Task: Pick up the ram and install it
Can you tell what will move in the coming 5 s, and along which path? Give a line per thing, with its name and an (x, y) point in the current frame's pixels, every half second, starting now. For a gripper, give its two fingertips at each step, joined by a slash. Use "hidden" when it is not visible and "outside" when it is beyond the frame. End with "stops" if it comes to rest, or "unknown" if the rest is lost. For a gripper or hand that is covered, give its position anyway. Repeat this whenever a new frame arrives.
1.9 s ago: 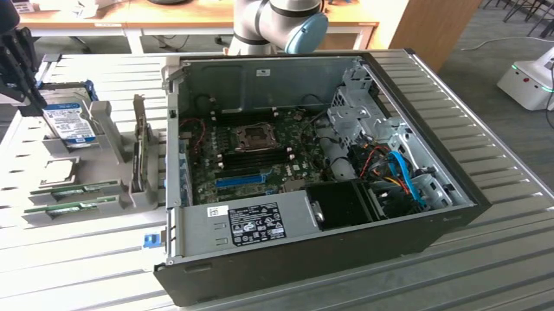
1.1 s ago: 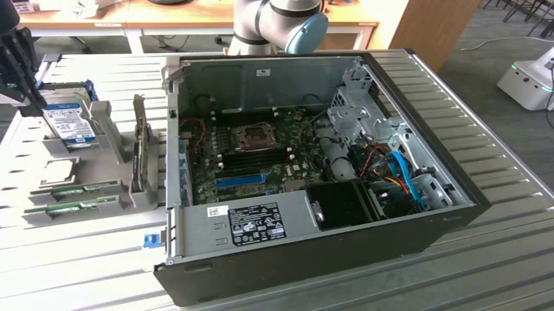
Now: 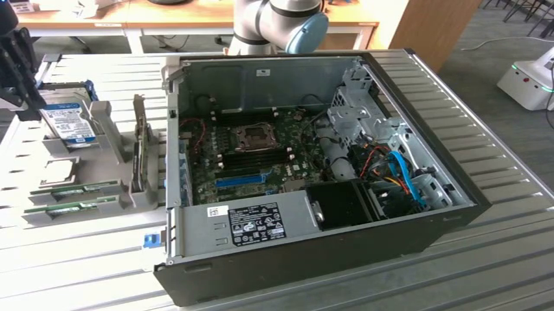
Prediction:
black robot gripper: (30, 119)/(37, 107) (30, 121)/(37, 109) (29, 123)/(36, 111) (29, 125)/(36, 113) (29, 128)/(36, 116) (32, 132)/(39, 119) (35, 136)/(41, 123) (38, 140)/(44, 127) (41, 144)/(47, 131) (43, 147)/(49, 135) (46, 151)/(52, 138)

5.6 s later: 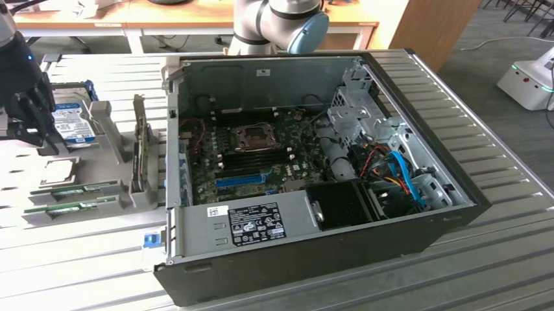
black robot gripper: (48, 155)/(55, 142) (50, 157)/(56, 144) (52, 159)/(57, 146) (54, 162)/(59, 149) (55, 163)/(60, 150) (55, 165)/(60, 152) (56, 166)/(61, 153) (56, 168)/(61, 155) (56, 171)/(61, 158) (54, 175)/(59, 161) (53, 178)/(58, 165)

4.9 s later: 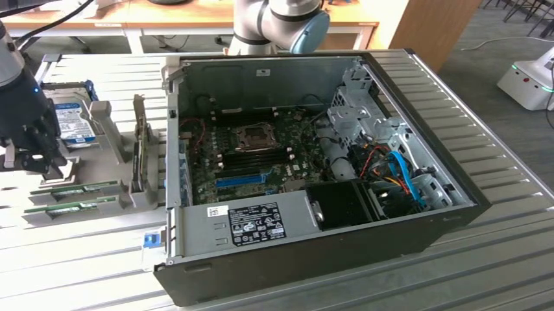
black robot gripper: (53, 178)/(58, 164) (52, 181)/(57, 167) (52, 182)/(57, 168) (52, 183)/(57, 169) (53, 184)/(59, 170) (55, 186)/(60, 172) (56, 187)/(61, 173) (57, 188)/(62, 174) (58, 190)/(63, 176) stops

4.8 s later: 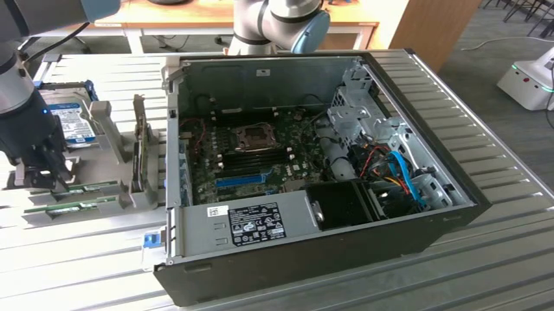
black robot gripper: (60, 192)/(65, 178) (61, 193)/(66, 179) (61, 194)/(67, 180) (62, 195)/(68, 181) (63, 196)/(68, 182) (64, 197)/(69, 183) (64, 198)/(69, 184) stops

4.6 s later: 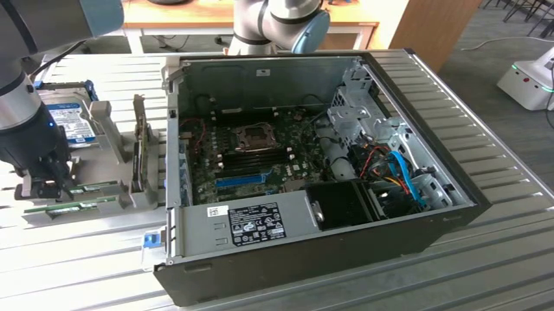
black robot gripper: (65, 200)/(69, 187) (66, 201)/(71, 187) (68, 201)/(72, 188) (70, 202)/(74, 188) (73, 202)/(77, 188) (76, 202)/(80, 188) (77, 202)/(82, 188) (78, 203)/(83, 189) stops

